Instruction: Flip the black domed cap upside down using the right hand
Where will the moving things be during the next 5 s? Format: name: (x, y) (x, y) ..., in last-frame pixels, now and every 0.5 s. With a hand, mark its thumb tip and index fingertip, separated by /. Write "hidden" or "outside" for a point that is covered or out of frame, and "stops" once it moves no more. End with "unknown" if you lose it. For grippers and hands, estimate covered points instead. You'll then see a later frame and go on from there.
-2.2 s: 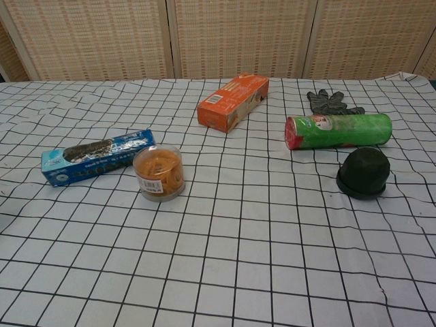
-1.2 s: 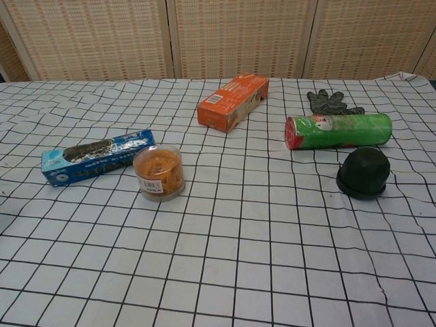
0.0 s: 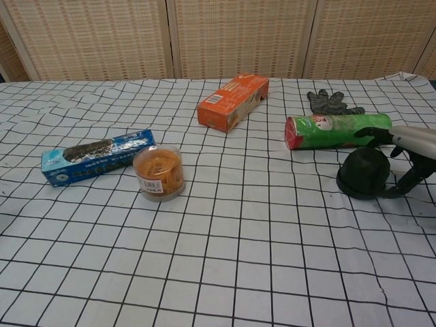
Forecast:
black domed cap: (364, 170) (364, 170) (366, 169) (365, 121) (419, 99) (435, 100) (432, 68) (433, 78) (425, 107) (429, 130) (416, 132)
black round dice tray: (361, 183) (361, 183) (360, 180) (353, 131) (406, 108) (431, 111) (418, 77) (423, 89) (419, 119) (425, 141) (409, 143)
right robot hand: (375, 194)/(354, 135) (369, 200)/(349, 149) (371, 198)/(357, 147) (363, 154)/(358, 96) (420, 135)/(412, 75) outside (416, 93)/(418, 10) outside (433, 144)/(410, 82) outside (411, 159)/(391, 97)

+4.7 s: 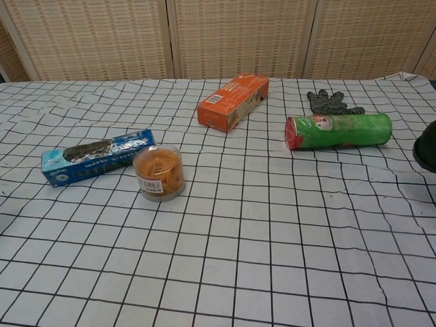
black domed cap: (435, 142) (402, 125) (412, 160) (412, 184) (411, 189) (412, 190) (409, 185) (424, 166) hidden hidden hidden
black round dice tray: (435, 153) (392, 136) (403, 169) (406, 193) (406, 199) stops
right robot hand: outside (411, 159)/(391, 97) (422, 190)/(401, 135) (422, 213)/(403, 159) (425, 218)/(403, 163) (430, 216)/(399, 163) (434, 202)/(401, 159) (435, 181)/(422, 139) outside outside outside

